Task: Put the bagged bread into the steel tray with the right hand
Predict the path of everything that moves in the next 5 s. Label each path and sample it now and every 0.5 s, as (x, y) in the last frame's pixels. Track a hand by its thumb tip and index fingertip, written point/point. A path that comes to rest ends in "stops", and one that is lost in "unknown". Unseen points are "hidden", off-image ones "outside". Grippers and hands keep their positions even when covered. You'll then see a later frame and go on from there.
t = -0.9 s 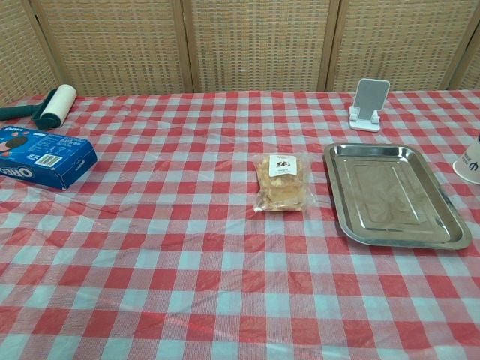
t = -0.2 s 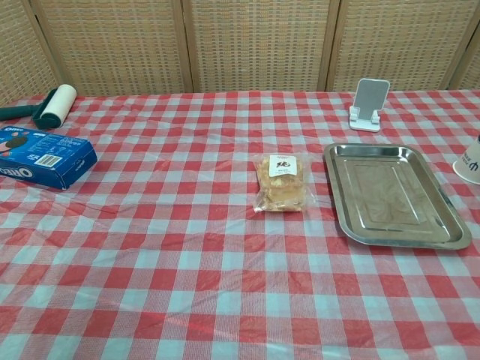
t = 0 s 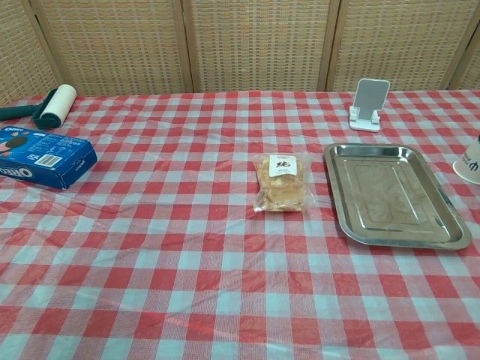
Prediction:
bagged bread: (283, 183) (283, 183) (283, 183) (283, 183) (283, 183) (283, 183) (284, 183) (287, 186) (325, 156) (369, 152) (378, 169)
five-fingered robot hand: outside outside (400, 165)/(342, 74) (327, 204)/(268, 129) (306, 204)/(251, 141) (297, 205)/(247, 149) (298, 205)/(253, 157) (297, 202)/(267, 168) (332, 172)/(308, 140) (376, 168)/(353, 136) (394, 180)/(360, 132)

